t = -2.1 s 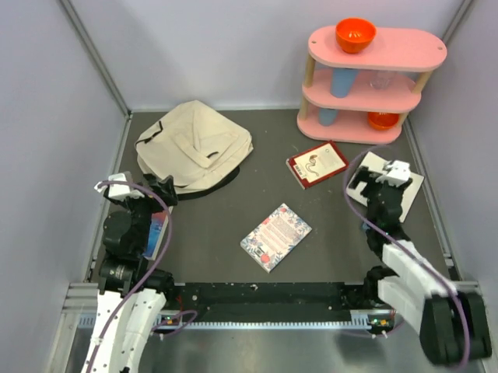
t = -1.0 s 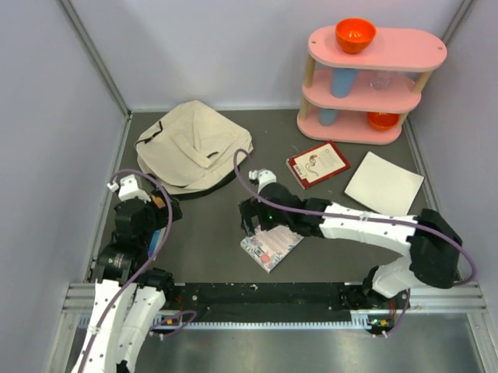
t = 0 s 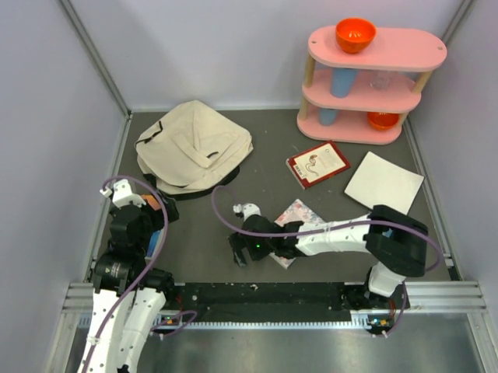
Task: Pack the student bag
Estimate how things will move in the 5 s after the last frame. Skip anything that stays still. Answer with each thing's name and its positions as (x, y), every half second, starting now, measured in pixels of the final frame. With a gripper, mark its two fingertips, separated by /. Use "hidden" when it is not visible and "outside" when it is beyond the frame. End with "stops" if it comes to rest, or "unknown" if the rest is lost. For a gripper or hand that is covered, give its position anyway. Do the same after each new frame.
cream fabric backpack: (193, 148) (193, 148) (193, 148) (193, 148) (193, 148) (193, 148) (193, 148) (193, 149) (212, 159) (235, 169) (246, 175)
floral-patterned book: (292, 234) (326, 221) (327, 221) (335, 224) stops
robot's right gripper: (236, 259)/(257, 247) (273, 236)/(298, 231) (258, 214)/(283, 212) (277, 233)/(302, 232) (261, 210)/(285, 211) (230, 163)/(249, 170) (230, 154)/(243, 161) (239, 160)/(239, 160) (259, 125)/(259, 125) (291, 192)/(306, 198) (251, 205)/(266, 208)

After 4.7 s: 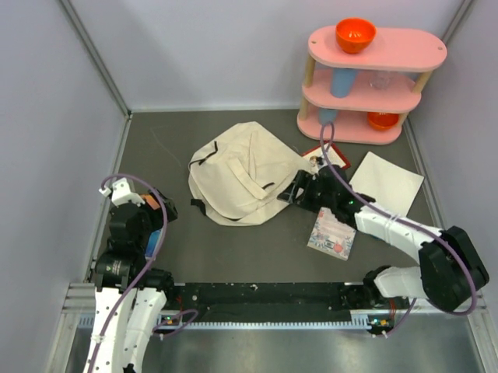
cream fabric backpack: (246, 175) (247, 175) (247, 175) (248, 181) (249, 196) (251, 208) (251, 209) (252, 212) (245, 205) (237, 198) (234, 195)
robot's left gripper: (148, 212)/(172, 200) (142, 214)/(166, 200) (134, 218)/(158, 201) (135, 217)/(160, 201) (181, 206)/(202, 198) (184, 207)/(205, 198) (197, 207)/(211, 202) (201, 211)/(201, 211) (198, 222)/(198, 222) (204, 238)/(210, 233) (194, 235)/(208, 225)
robot's right gripper: (279, 197)/(294, 203) (222, 191)/(239, 189) (200, 205)/(217, 195) (224, 215)/(224, 215) (246, 250)/(255, 235) (271, 233)/(290, 227) (290, 234)/(308, 239) (283, 240)/(301, 246) (281, 221)/(283, 222) (269, 181)/(276, 180) (263, 183)/(282, 179)

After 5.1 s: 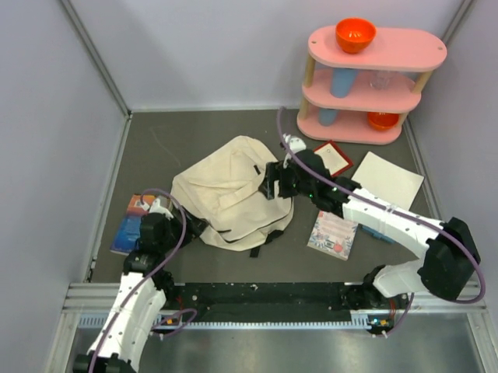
cream fabric backpack: (234, 195) (234, 195) (235, 195) (243, 197) (243, 197) (245, 197) (250, 205) stops
robot's left gripper: (193, 234)/(207, 223) (183, 232)/(201, 220) (183, 229)/(201, 217) (186, 231)/(204, 218) (196, 224)/(210, 211) (200, 224)/(207, 215) (202, 227)/(213, 215) (213, 234)/(223, 224) (225, 230)/(225, 230) (222, 230)/(223, 229) (220, 231)/(221, 231)
robot's right gripper: (259, 189)/(277, 185) (253, 232)/(271, 233) (254, 228)/(262, 230) (275, 228)/(283, 227) (255, 227)/(268, 220) (241, 249)/(246, 246) (231, 259)/(234, 257) (231, 258)/(234, 257) (240, 255)/(246, 252) (240, 240)/(248, 240) (235, 249)/(242, 252)

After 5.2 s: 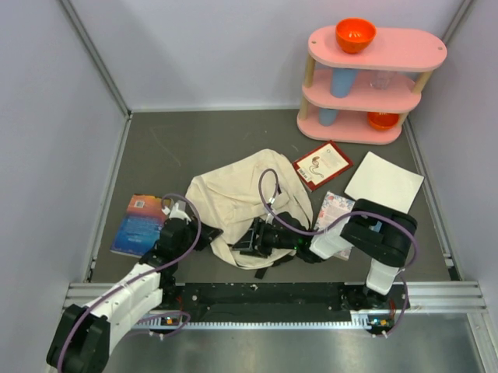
cream fabric backpack: (251, 208) (250, 208) (249, 208) (249, 208) (246, 206) (242, 201) (238, 197) stops
robot's left gripper: (220, 231)/(221, 230) (219, 230)/(220, 230) (219, 230)/(220, 230) (219, 230)/(220, 230) (218, 232)/(218, 231) (215, 228)/(215, 227) (212, 224)/(212, 224) (207, 220)/(208, 219) (187, 224)/(205, 211) (208, 247)/(222, 234) (224, 251)/(236, 236)
robot's right gripper: (232, 248)/(239, 252) (230, 243)/(234, 246) (231, 243)/(232, 243) (231, 241)/(232, 242) (233, 241)/(233, 241) (241, 250)/(241, 250) (247, 247)/(247, 247) (258, 250)/(258, 250) (262, 249)/(262, 249) (259, 247)/(259, 247) (259, 245)/(259, 245)

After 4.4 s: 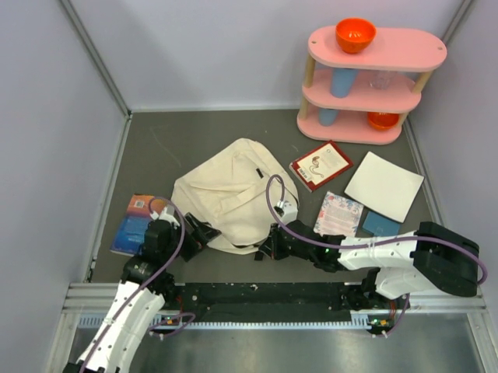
cream fabric backpack: (235, 197) (236, 195) (236, 194) (236, 192) (232, 193) (224, 196) stops
robot's left gripper: (205, 246)/(219, 232) (223, 251)/(235, 236) (231, 246)/(237, 236) (232, 240)/(232, 240) (219, 238)/(219, 238) (202, 236)/(202, 236) (183, 234)/(202, 222) (210, 216)/(235, 222) (244, 218)/(263, 238) (252, 224)/(269, 241) (257, 236)/(259, 238)
robot's right gripper: (259, 247)/(259, 247) (260, 245)/(260, 245) (258, 245)/(258, 245) (259, 244)/(259, 244) (270, 232)/(270, 232) (279, 225)/(279, 225) (277, 232)/(277, 232) stops

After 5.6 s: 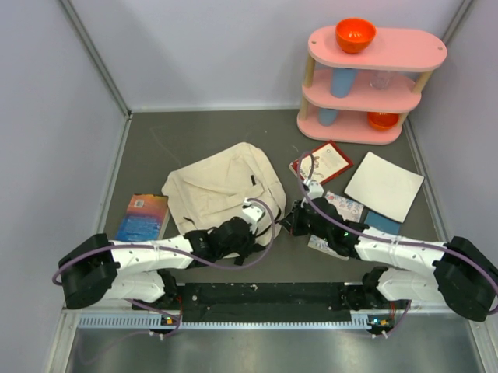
cream fabric backpack: (225, 200) (226, 202) (226, 202) (228, 203) (232, 206) (234, 211) stops
robot's left gripper: (254, 241)/(254, 241) (251, 245)/(251, 245) (241, 238)/(261, 250) (265, 227)/(283, 240) (270, 239)/(270, 239) (273, 253)/(273, 253) (261, 252)/(276, 262) (250, 242)/(269, 256) (257, 249)/(272, 264) (267, 249)/(267, 249) (264, 240)/(264, 240)
robot's right gripper: (281, 221)/(281, 221) (290, 212)/(290, 212) (288, 208)/(288, 208) (292, 214)/(292, 214) (291, 217)/(291, 217) (284, 214)/(284, 214) (282, 210)/(292, 209) (292, 217)/(306, 218) (293, 231)/(306, 234) (293, 232)/(304, 234) (283, 241)/(294, 243)

